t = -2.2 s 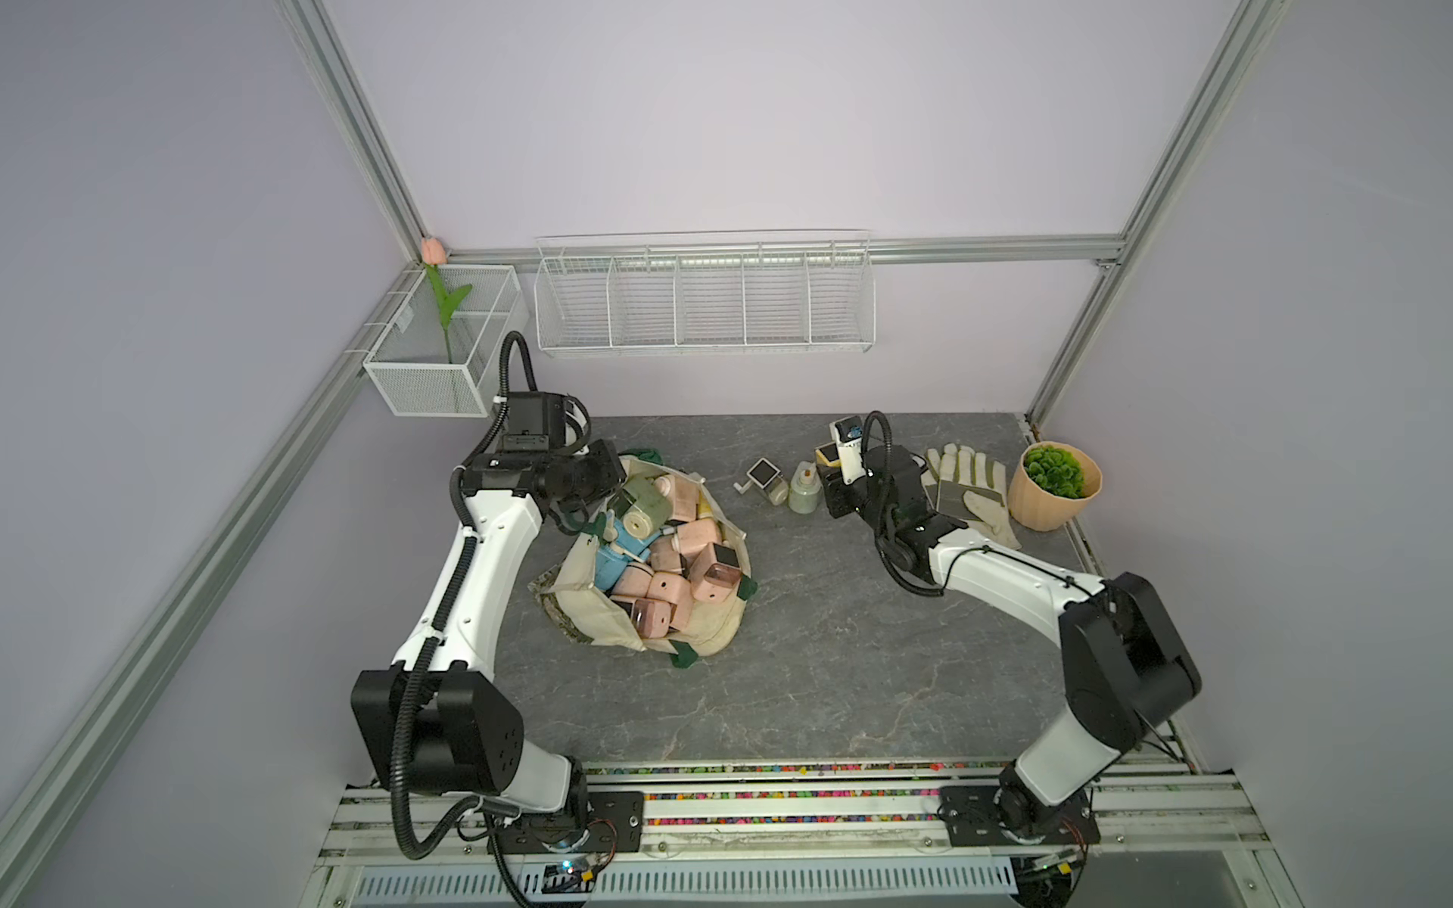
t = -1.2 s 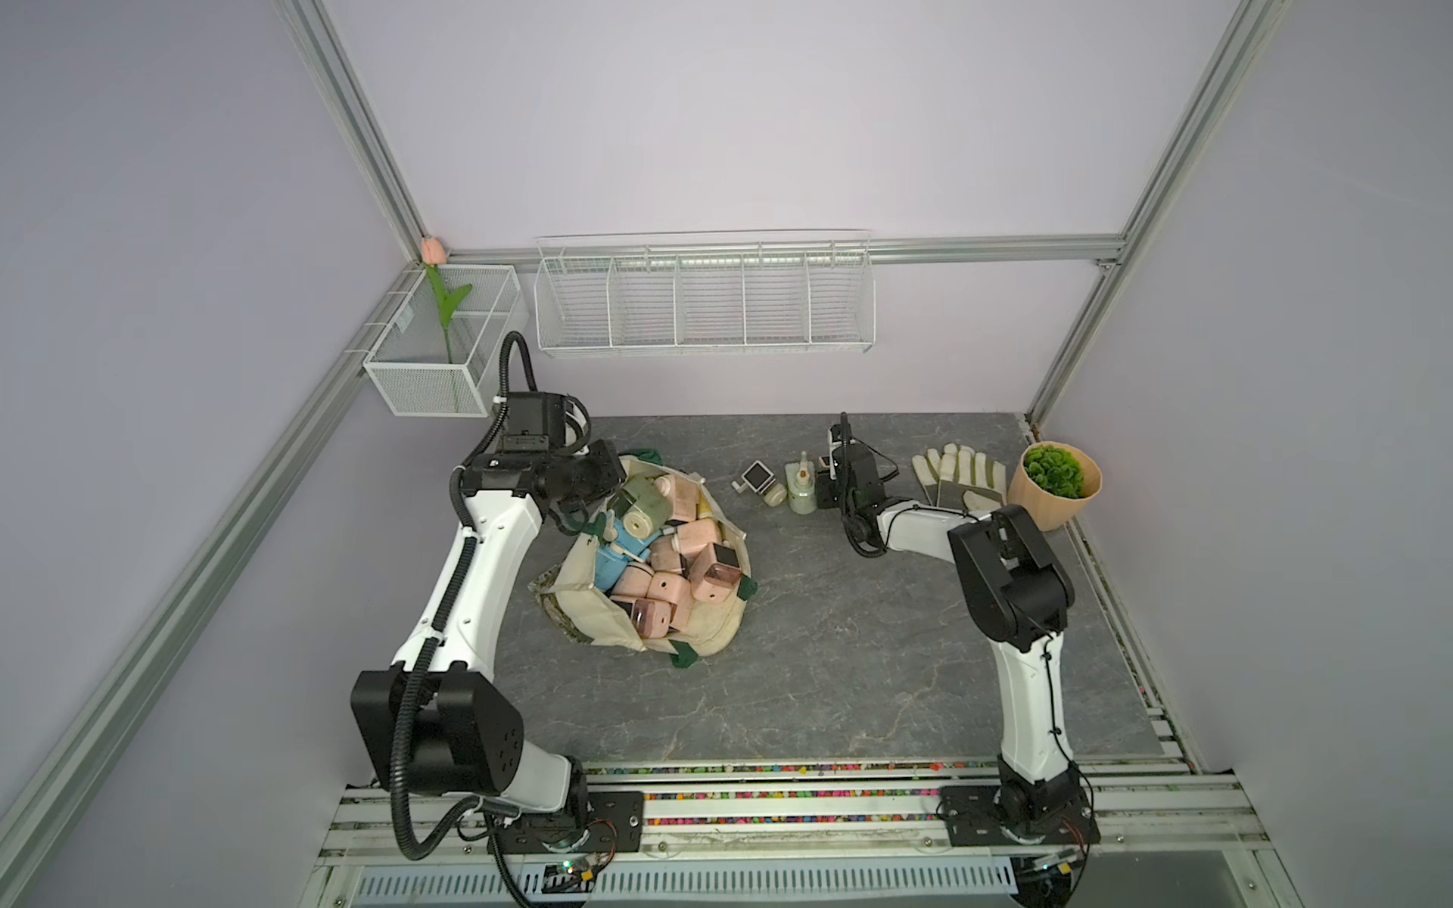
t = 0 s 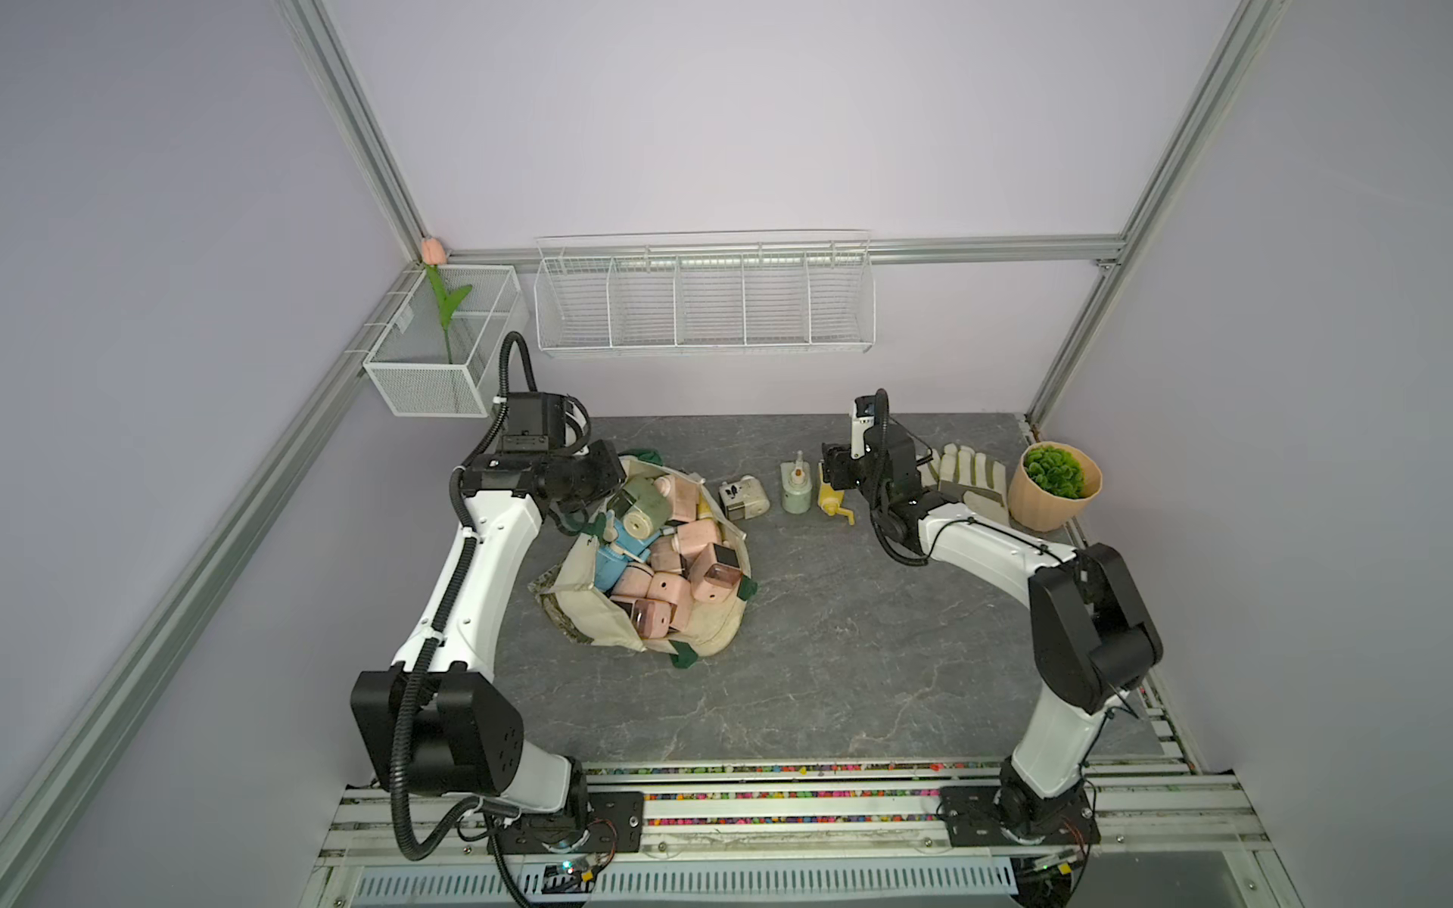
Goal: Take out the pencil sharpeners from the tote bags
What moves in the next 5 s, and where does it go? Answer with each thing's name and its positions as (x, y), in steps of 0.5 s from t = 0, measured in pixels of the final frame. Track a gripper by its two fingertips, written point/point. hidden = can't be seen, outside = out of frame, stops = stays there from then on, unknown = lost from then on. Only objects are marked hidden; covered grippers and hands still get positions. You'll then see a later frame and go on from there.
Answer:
green pencil sharpener with cream face: (645, 508) (645, 508) (645, 508) (645, 508) (643, 506) (643, 504) (641, 504) (640, 503) (641, 502) (656, 507) (680, 516)
robot's right gripper: (822, 446)/(859, 442) (764, 476)/(796, 458) (684, 565)/(706, 525) (645, 571)/(660, 527) (649, 540)/(664, 501) (636, 533)/(651, 491) (631, 521)/(647, 488) (627, 519)/(649, 483) (625, 509)/(643, 481) (638, 527)/(655, 497) (658, 533)/(676, 501)

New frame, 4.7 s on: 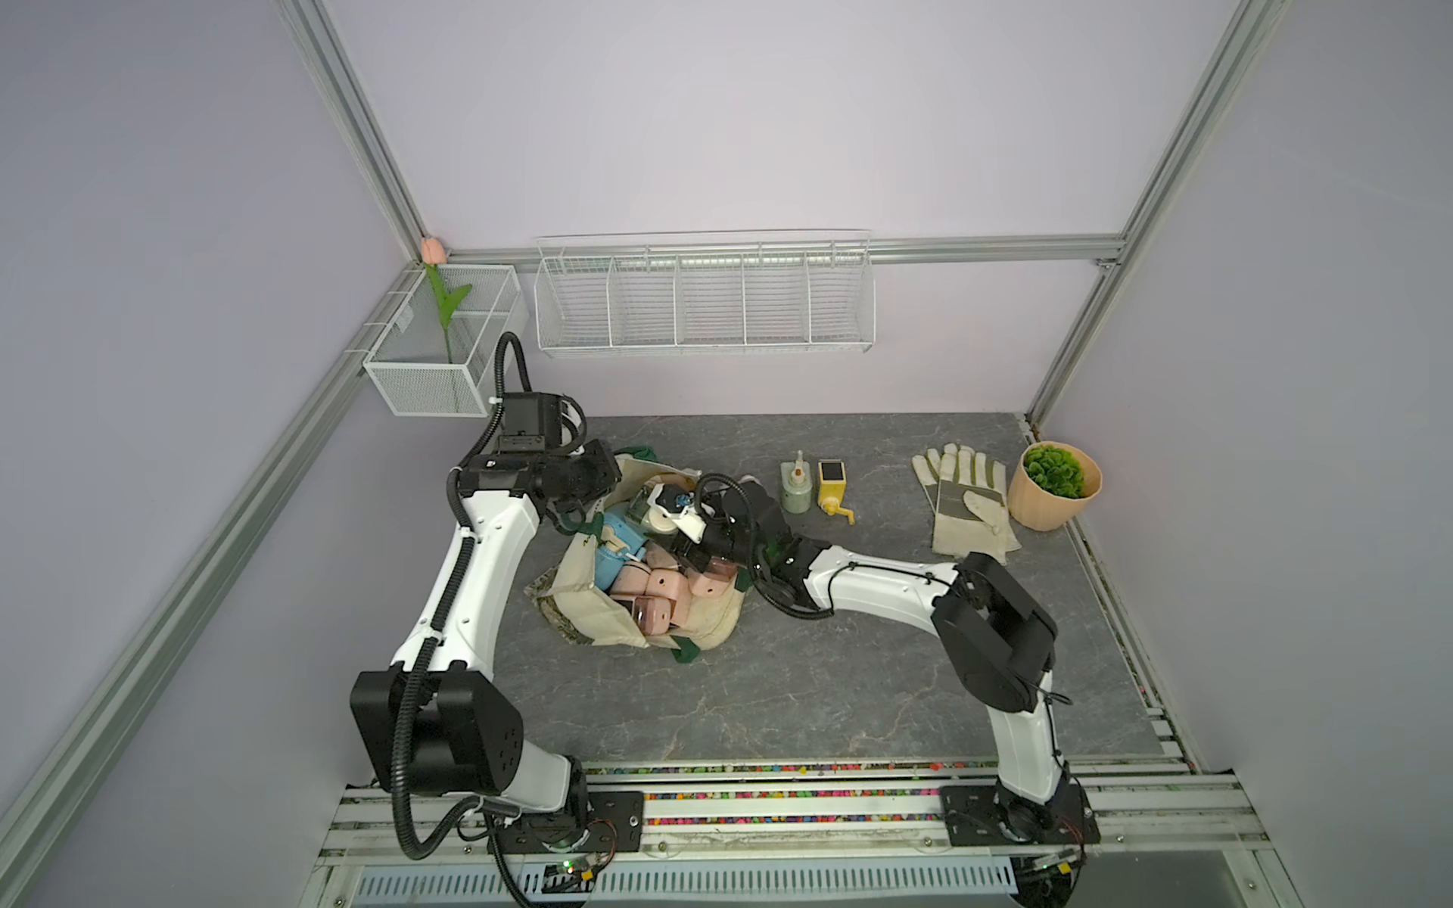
green pencil sharpener with cream face: (668, 511) (690, 520) (732, 520) (794, 503) (857, 486) (868, 488) (865, 495) (861, 497) (860, 497) hidden (860, 497)
robot's right gripper: (646, 533)/(664, 501) (675, 541)/(694, 509) (718, 543)/(742, 518) (800, 502)/(831, 487) (843, 485)/(874, 480) (853, 485)/(883, 483) (847, 494)/(876, 492) (843, 494)/(876, 492) (847, 494)/(888, 490) (773, 509)/(808, 487) (689, 570)/(713, 535)

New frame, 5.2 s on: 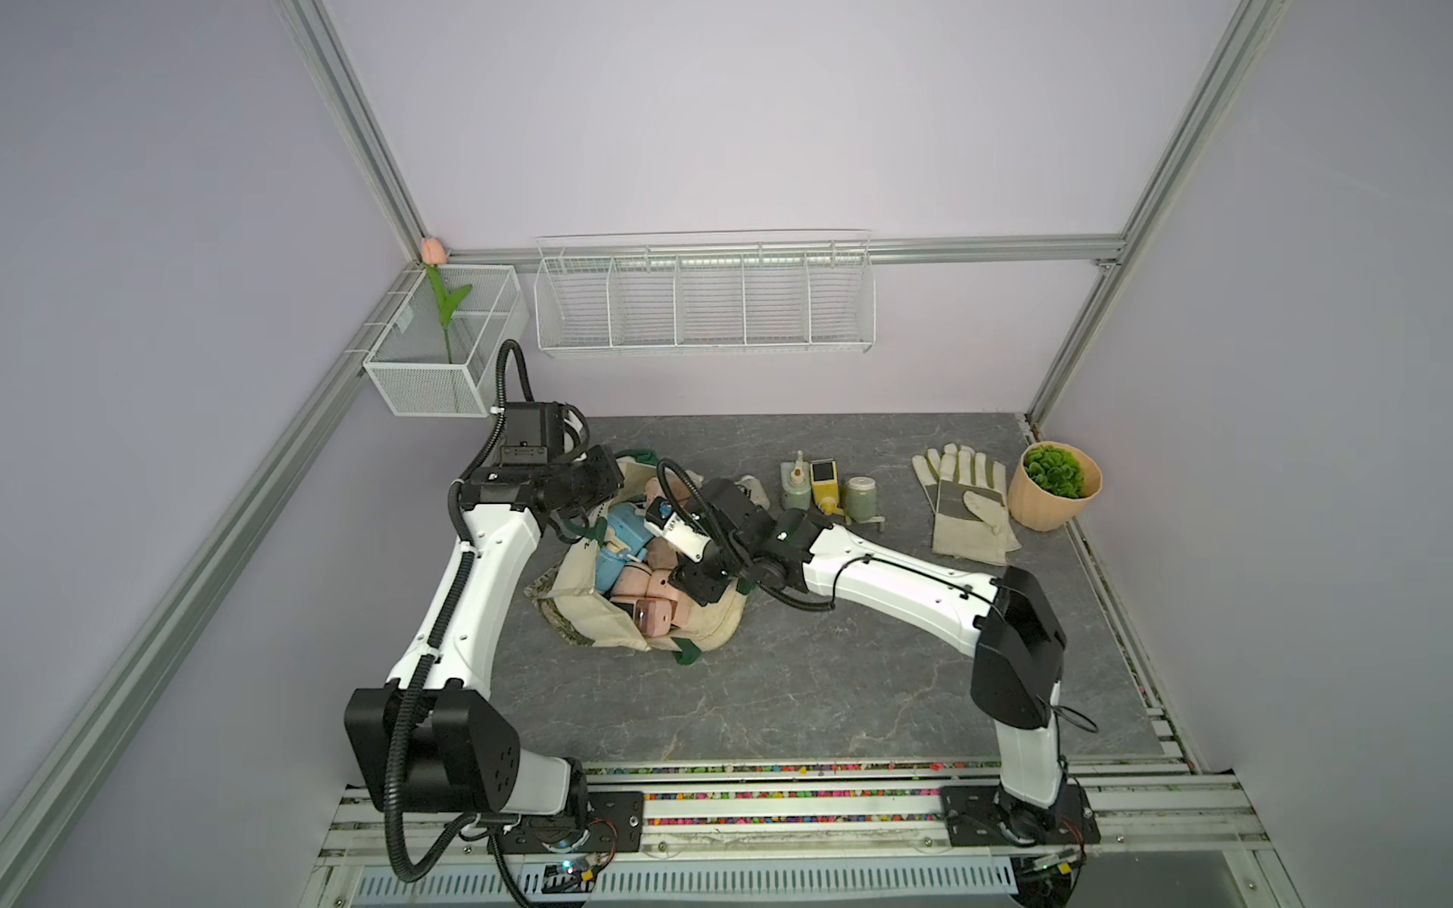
robot's right gripper: (672, 581)/(694, 548) (680, 582)/(704, 542) (697, 598)/(725, 550) (702, 599)/(727, 554) (694, 592)/(722, 551) (679, 583)/(714, 548) (686, 576)/(727, 539) (681, 566)/(724, 533) (673, 571)/(712, 538) (678, 581)/(711, 544) (680, 590)/(707, 548)

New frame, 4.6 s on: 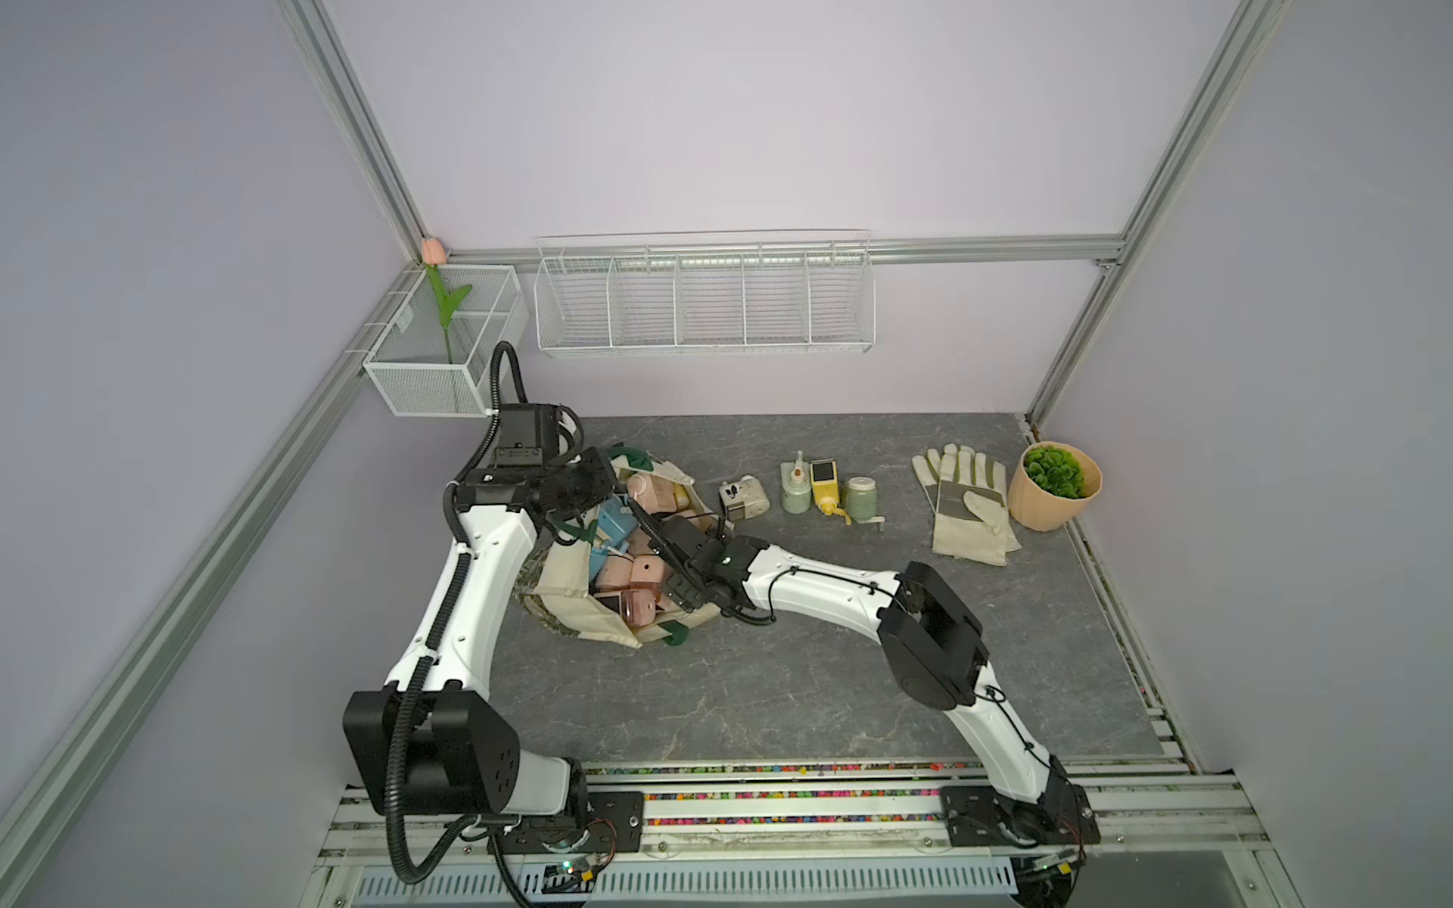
pink pencil sharpener with dark drawer: hidden hidden hidden hidden hidden (712, 549) (808, 484) (886, 464) (886, 480) stops
robot's right gripper: (678, 583)/(710, 545) (680, 591)/(707, 549) (681, 588)/(708, 546) (692, 597)/(719, 555) (691, 607)/(715, 567) (688, 590)/(716, 547) (806, 487)/(846, 477) (871, 467)/(901, 486) (861, 474)/(885, 499) stops

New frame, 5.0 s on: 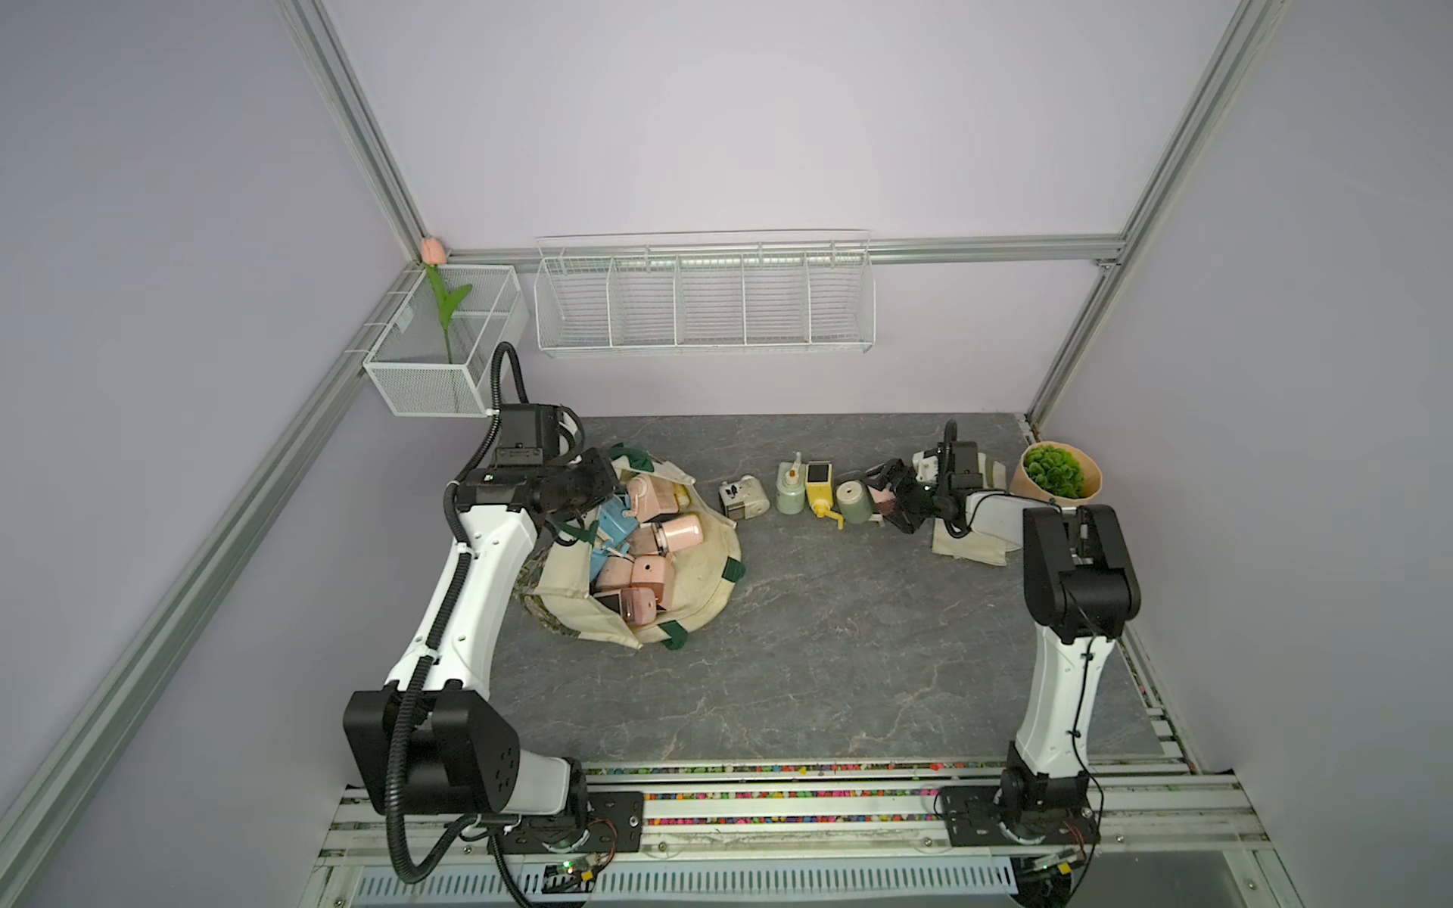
robot's right gripper: (861, 478)/(880, 509) (865, 485)/(886, 517) (865, 488)/(889, 519) (851, 477)/(888, 497) (855, 489)/(891, 508) (866, 482)/(901, 503) (867, 480)/(903, 499) (789, 499)/(830, 498) (692, 593)/(728, 561) (658, 613)/(678, 562) (665, 632)/(672, 575)

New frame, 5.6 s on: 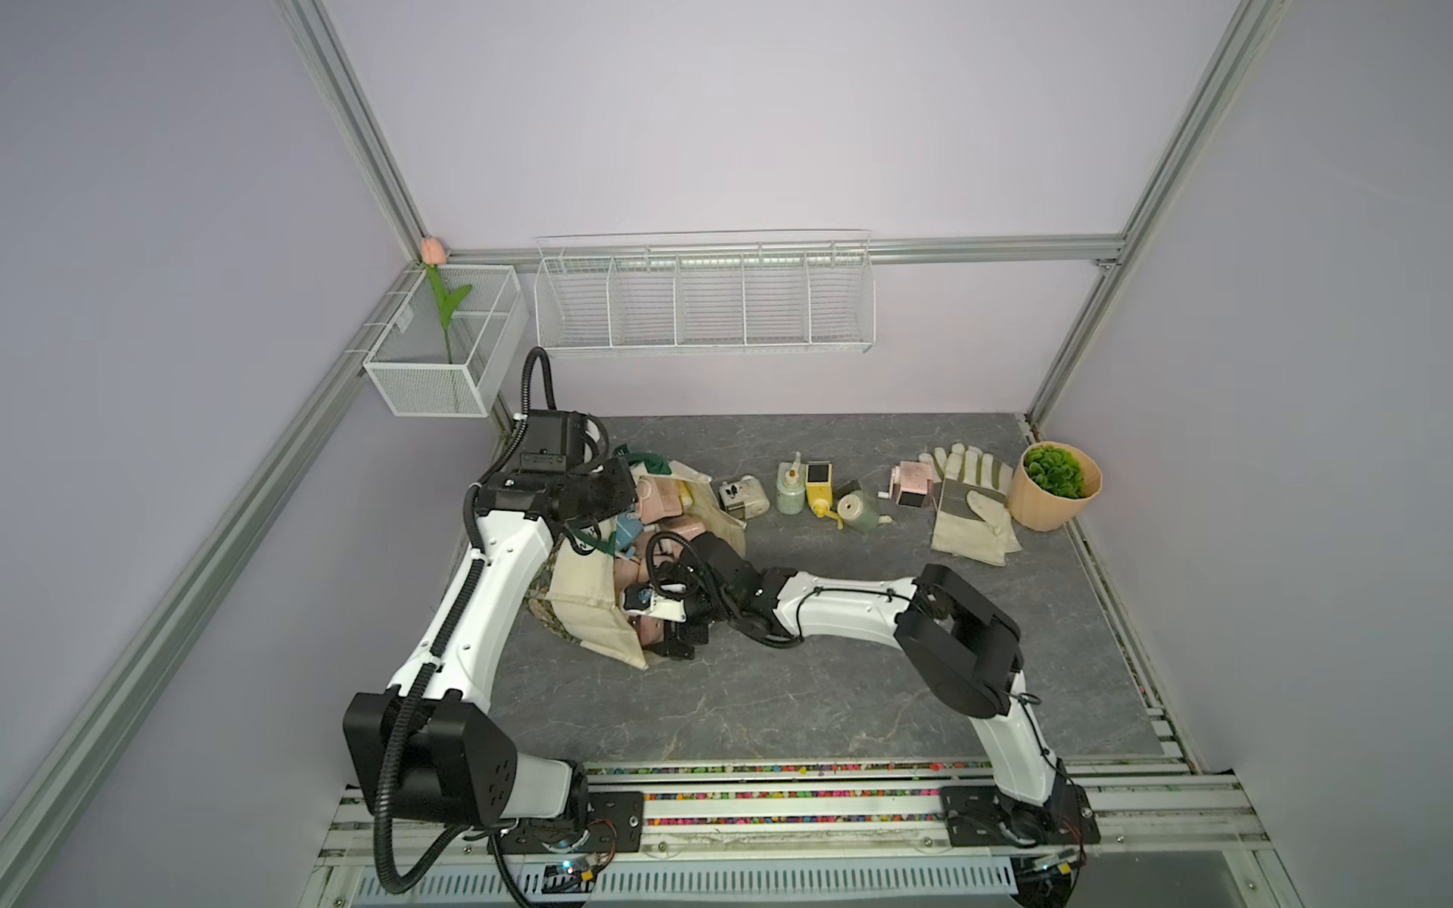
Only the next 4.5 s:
pink pencil sharpener with dark drawer: (643, 622) (640, 617) (640, 612) (653, 604) (689, 569) (746, 526) (761, 506) (723, 504) stops
robot's left gripper: (632, 492)/(632, 492) (634, 494)/(634, 494) (633, 494)/(633, 494) (632, 495)/(632, 494) (628, 494)/(628, 494) (619, 492)/(619, 492) (598, 495)/(598, 495) stops
robot's right gripper: (644, 648)/(646, 589) (633, 636)/(636, 589) (632, 637)/(634, 601) (649, 633)/(654, 597) (686, 593)/(695, 559) (743, 538)/(759, 511) (755, 514)/(775, 500) (707, 524)/(725, 509) (701, 523)/(721, 510) (713, 512)/(737, 500)

